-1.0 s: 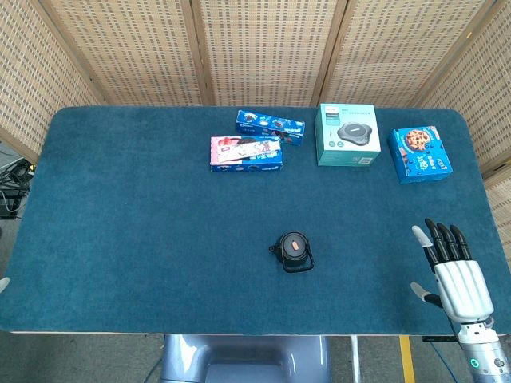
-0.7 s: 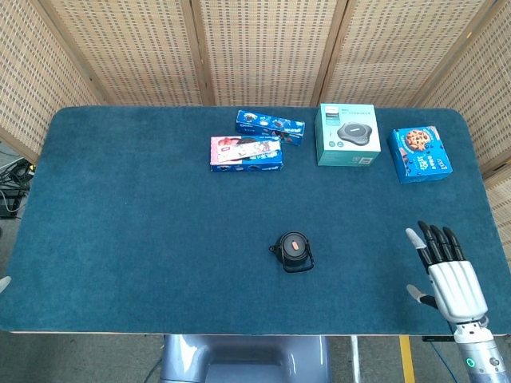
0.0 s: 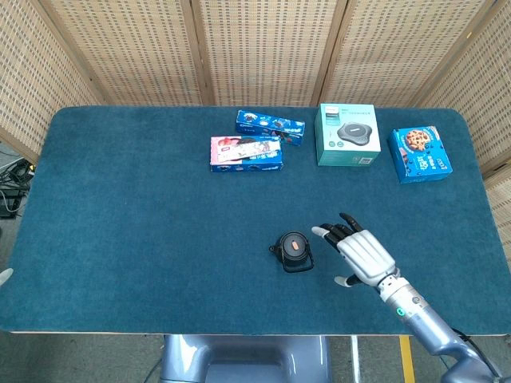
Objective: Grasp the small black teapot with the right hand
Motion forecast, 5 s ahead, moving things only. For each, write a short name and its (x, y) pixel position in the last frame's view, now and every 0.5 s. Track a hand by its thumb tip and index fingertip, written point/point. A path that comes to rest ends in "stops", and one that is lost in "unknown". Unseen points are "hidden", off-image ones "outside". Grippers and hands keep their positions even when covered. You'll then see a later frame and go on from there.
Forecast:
small black teapot: (293, 251) (293, 251) (293, 251) (293, 251) (291, 251) (290, 255) (288, 259) (289, 263) (292, 263) (293, 261) (294, 258)
right robot hand: (335, 279)/(313, 229) (313, 293)/(293, 258) (310, 295)/(291, 263) (308, 298)/(289, 269) (305, 301)/(285, 272) (299, 292)/(284, 268) (293, 286)/(284, 264) (283, 283)/(288, 262) (271, 276)/(292, 259) (271, 266)/(292, 258) (280, 253)/(292, 256)

